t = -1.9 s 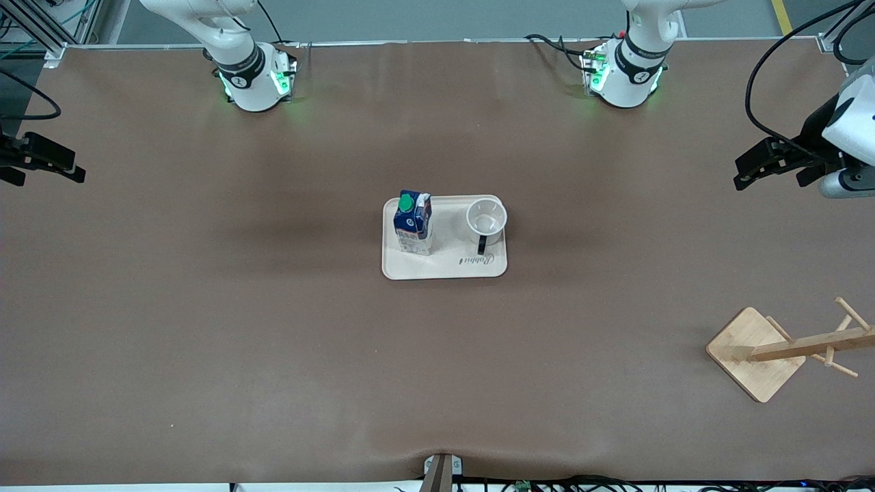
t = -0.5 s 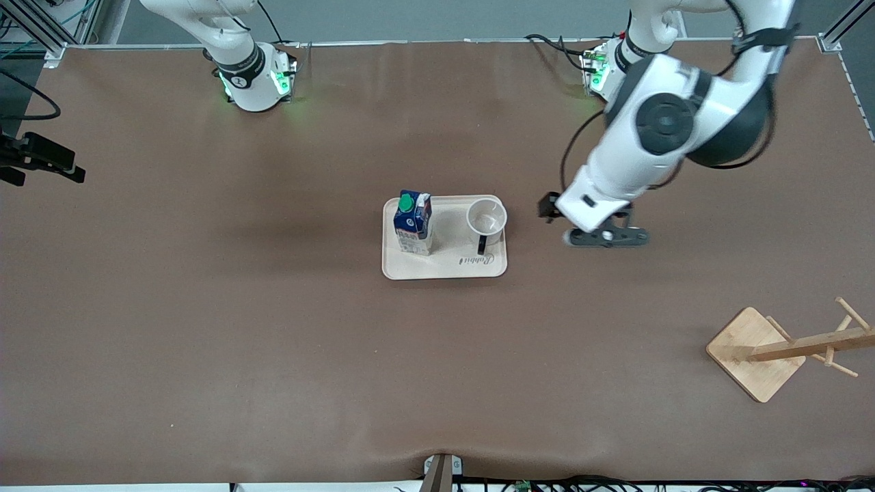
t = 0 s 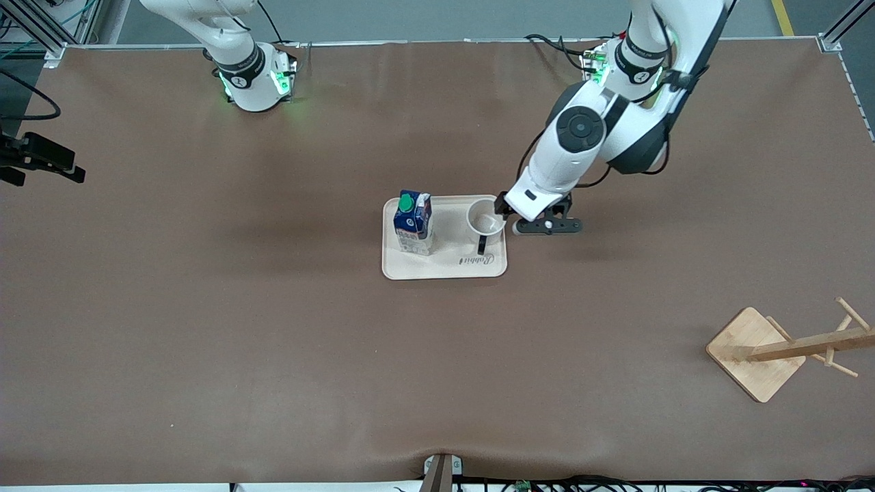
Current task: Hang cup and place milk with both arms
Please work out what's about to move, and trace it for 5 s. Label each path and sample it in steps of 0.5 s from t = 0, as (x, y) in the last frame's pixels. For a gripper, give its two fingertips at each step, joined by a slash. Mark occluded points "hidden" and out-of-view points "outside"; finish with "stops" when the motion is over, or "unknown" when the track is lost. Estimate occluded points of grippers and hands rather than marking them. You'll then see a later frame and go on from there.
white smiley mug with black handle: (485, 220) (485, 220) (485, 220) (483, 225) (484, 229) (497, 235) (538, 246) (613, 246) (675, 245) (737, 244) (787, 247)
robot's left gripper: (505, 216)/(543, 216) (489, 215)/(520, 214) (497, 219)/(508, 219) (498, 223)/(500, 223) (499, 227)/(501, 227) (514, 228)/(517, 228) (554, 240)/(557, 240) (639, 236)/(642, 236) (721, 238)/(724, 238) (785, 239)/(789, 240) (821, 247)/(825, 248)
robot's right gripper: (26, 182)/(82, 177) (27, 184)/(83, 180) (50, 202)/(106, 196) (64, 199)/(118, 192) (84, 195)/(132, 187) (128, 207)/(172, 197) (230, 208)/(274, 202) (351, 203)/(394, 204) (380, 205)/(420, 208) (395, 200)/(434, 203) (400, 203)/(434, 205)

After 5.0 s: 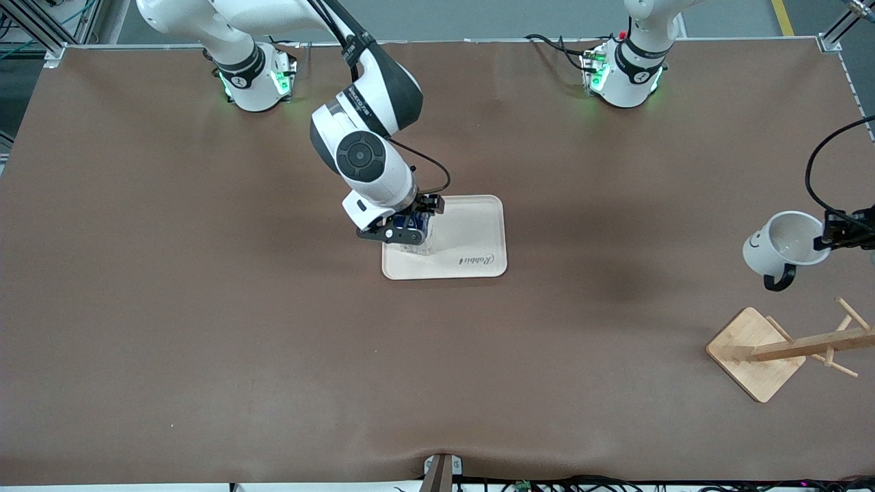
white smiley mug with black handle: (785, 246) (807, 253) (822, 259) (830, 266) (838, 273) (823, 305) (820, 313) (821, 311) (820, 315) (823, 308) (819, 315)
blue and white milk carton: (413, 223) (420, 227) (394, 233) (326, 236) (242, 241) (193, 241) (175, 242) (175, 239) (176, 237) stops
robot's left gripper: (817, 245)/(821, 246) (843, 253)/(846, 255) (856, 260)/(860, 261) (867, 268)/(871, 269) (874, 272)/outside outside (863, 267)/outside (829, 238)/outside (803, 222)/(859, 228) (773, 216)/(828, 220) (746, 194)/(802, 196)
robot's right gripper: (398, 203)/(435, 205) (408, 204)/(429, 208) (380, 207)/(402, 212) (313, 210)/(336, 216) (212, 226)/(235, 229) (152, 228)/(173, 228) (144, 230)/(164, 230) (145, 228)/(165, 227) (146, 227)/(166, 227) (144, 225)/(172, 225) (138, 225)/(175, 224)

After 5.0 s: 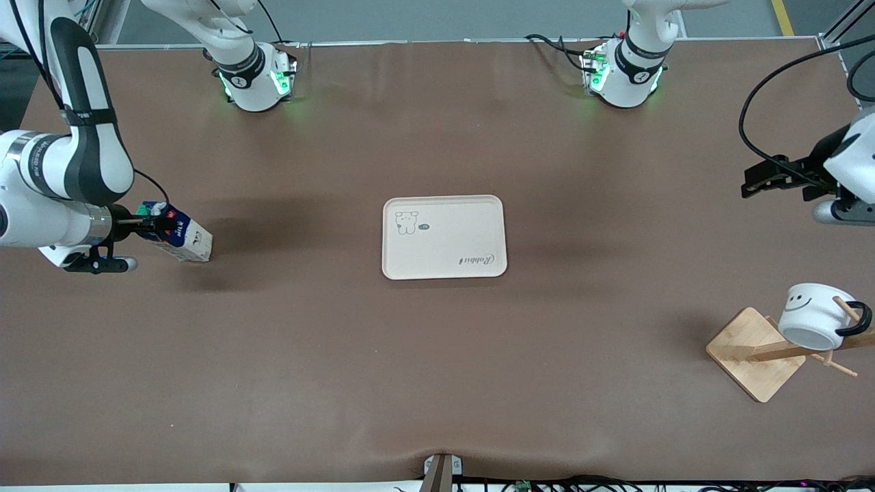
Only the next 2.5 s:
robot's left gripper: (745, 193)/(801, 195) (736, 181)/(790, 182) (736, 167)/(793, 166) (729, 159)/(786, 159) stops
robot's right gripper: (138, 225)/(175, 224) (119, 236)/(160, 234) (27, 262)/(84, 259) (8, 189)/(74, 186) (28, 144)/(88, 142) outside/(57, 143)

